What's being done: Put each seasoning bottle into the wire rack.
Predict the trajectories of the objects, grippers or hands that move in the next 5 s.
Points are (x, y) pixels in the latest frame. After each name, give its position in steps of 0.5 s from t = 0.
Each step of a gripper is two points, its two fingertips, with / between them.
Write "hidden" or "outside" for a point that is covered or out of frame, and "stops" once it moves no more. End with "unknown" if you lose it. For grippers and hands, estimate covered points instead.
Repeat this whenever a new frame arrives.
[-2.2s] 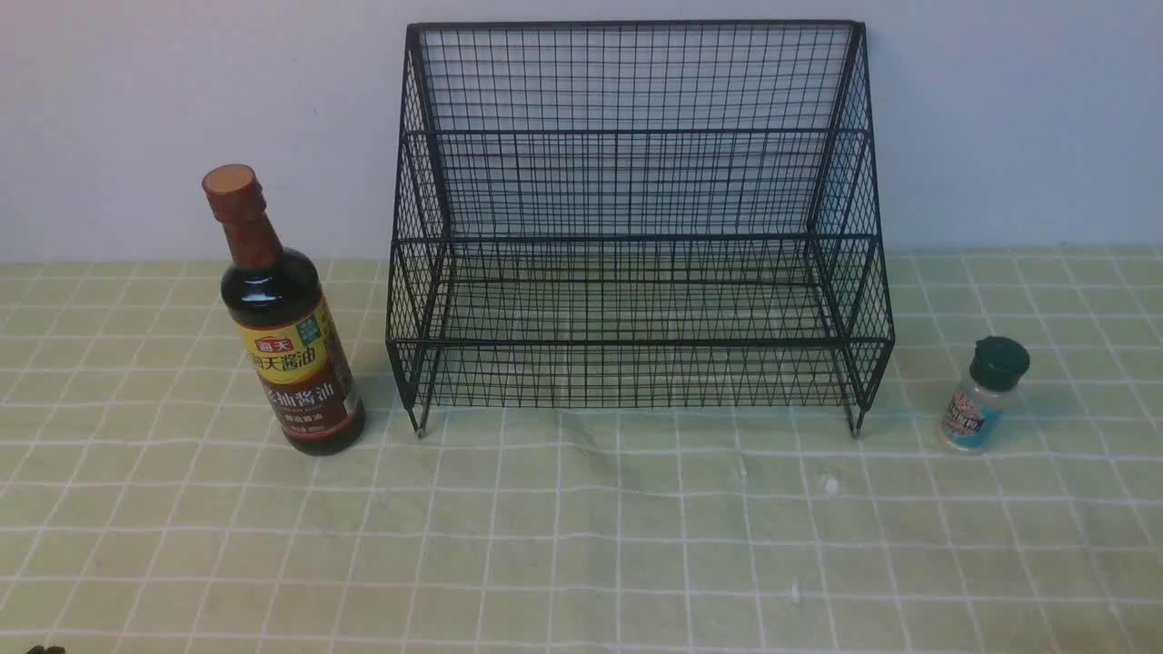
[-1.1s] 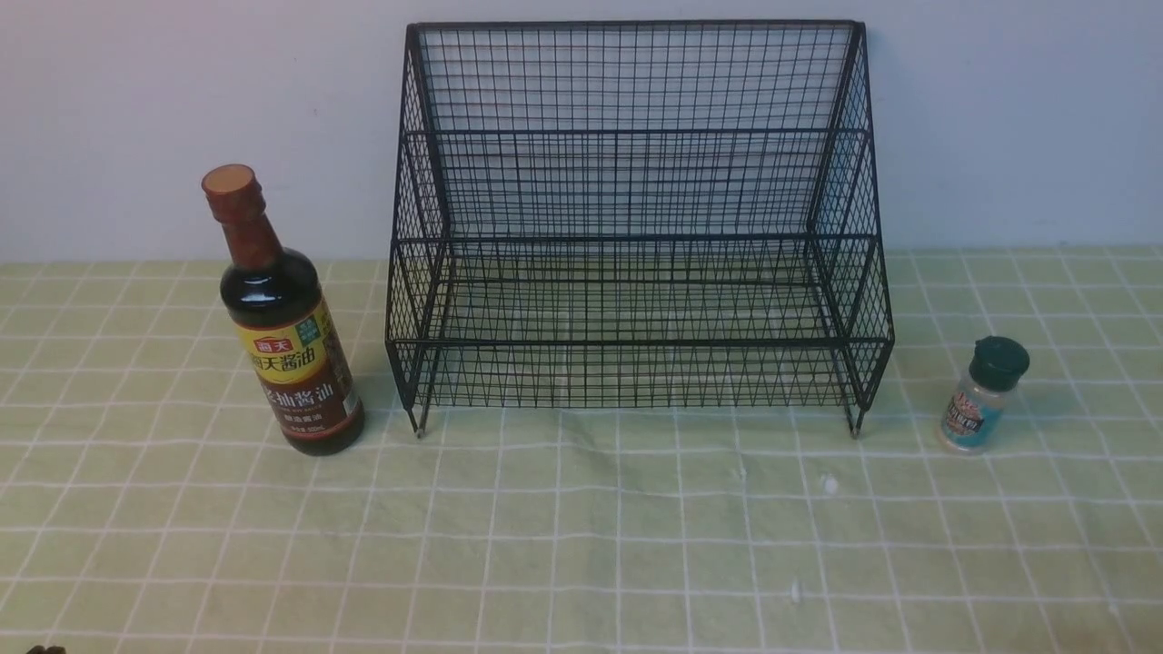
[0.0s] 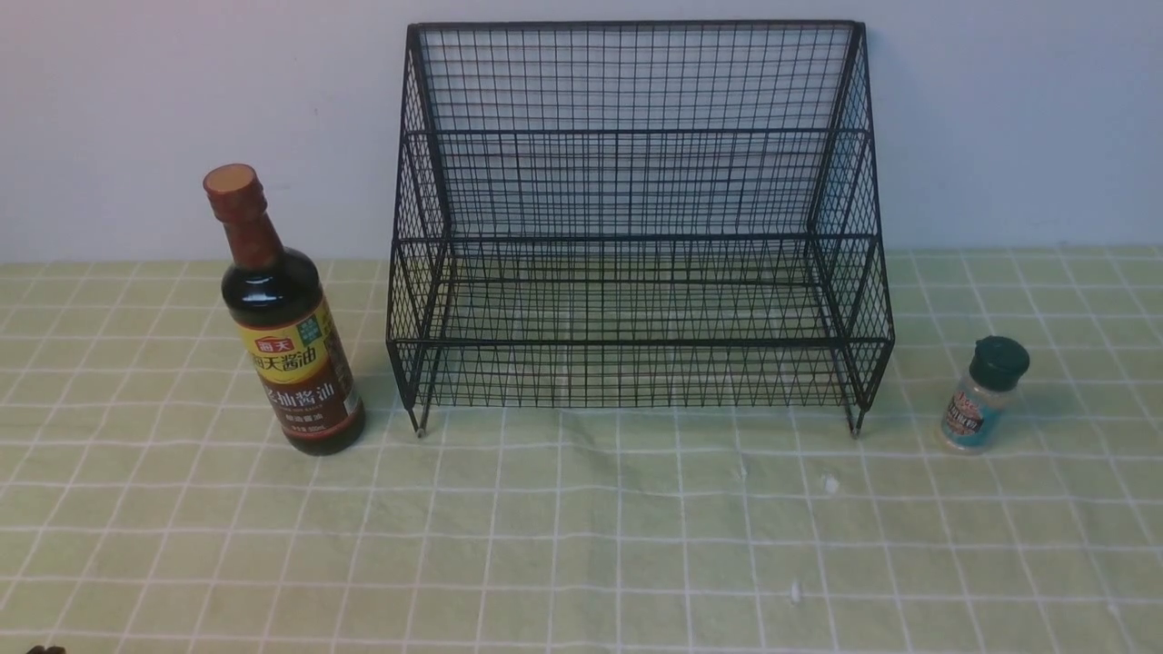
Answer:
small green-capped spice shaker: (983, 394) (983, 394) (983, 394) (957, 345) (925, 283) (893, 221) (823, 270) (804, 269) (801, 315) (800, 340) (801, 340)
robot's right gripper: outside (1128, 265)/(1131, 265) (1012, 316)/(1086, 319) (963, 368)/(1039, 372) (1003, 307)/(1055, 305) (920, 144)/(974, 134) (784, 265)/(829, 248) (770, 240)/(814, 223) (770, 309)/(812, 292) (767, 335)/(813, 317) (776, 216)/(835, 199)

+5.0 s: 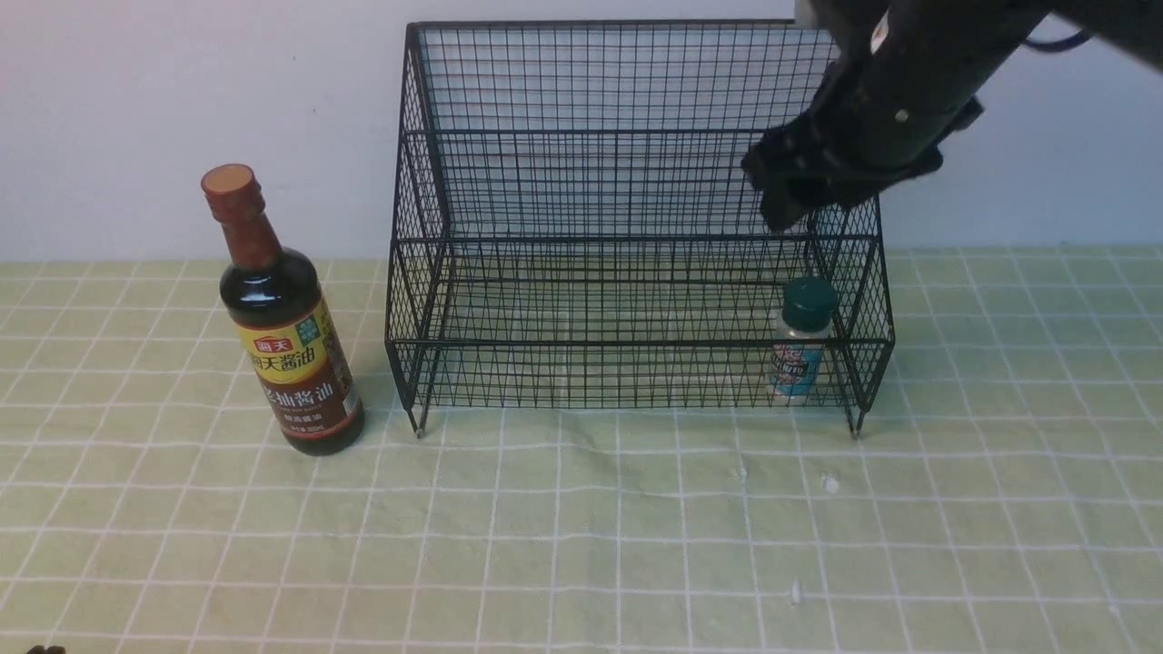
robot's left gripper: outside outside outside outside outside outside outside (40, 609)/(40, 609) outside (57, 192)/(73, 190) (129, 111)/(164, 108)
robot's right gripper: (776, 216)/(835, 199) outside outside outside outside stops

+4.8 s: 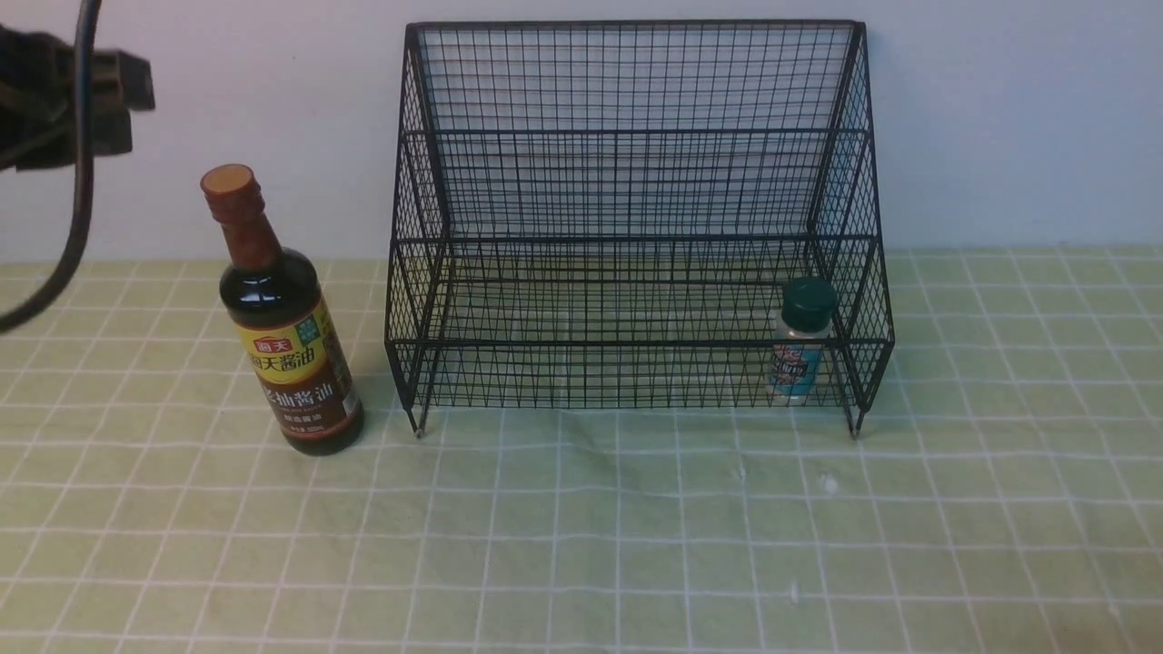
dark soy sauce bottle: (283, 320) (283, 320) (283, 320) (282, 322) (233, 169) (296, 24) (340, 37) (383, 51) (431, 71) (494, 115) (513, 146)
robot's left gripper: (98, 132)/(123, 129) (194, 184)/(279, 186) (215, 220)/(306, 227) (242, 230)/(282, 233) (166, 53)/(214, 58) outside outside outside outside outside (509, 62)/(539, 73)

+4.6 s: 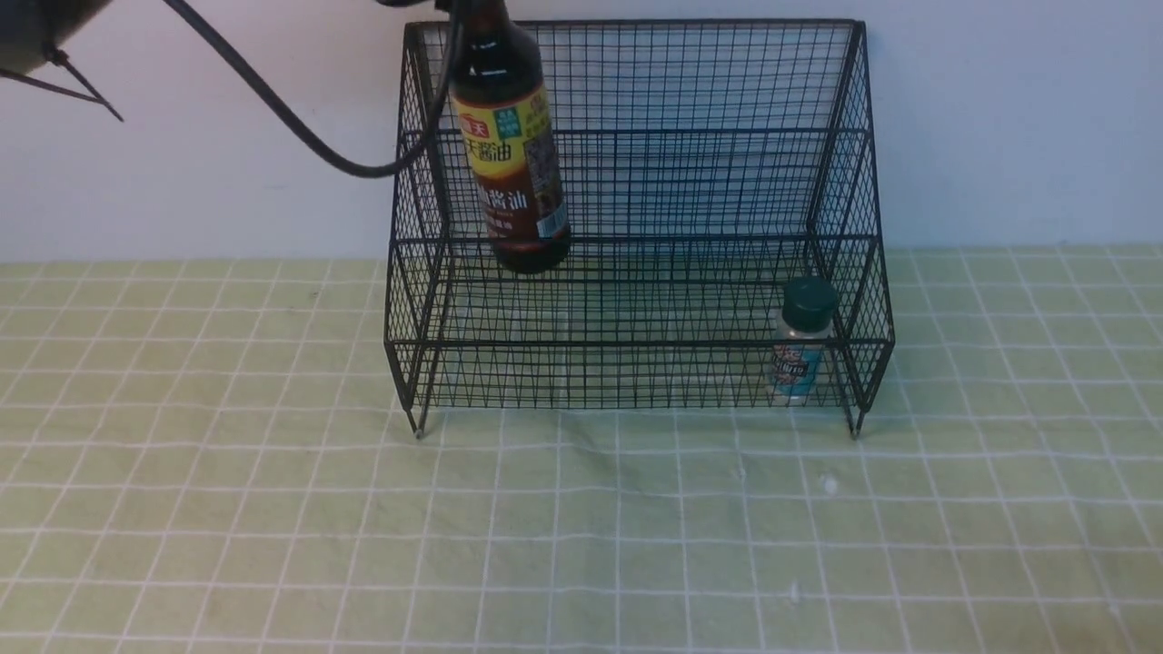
dark soy sauce bottle: (507, 124) (515, 152) (522, 181) (527, 198) stops
robot's left gripper: outside (510, 74)/(539, 85) (514, 85)/(544, 97) (509, 53)/(562, 69) outside outside outside outside outside stops

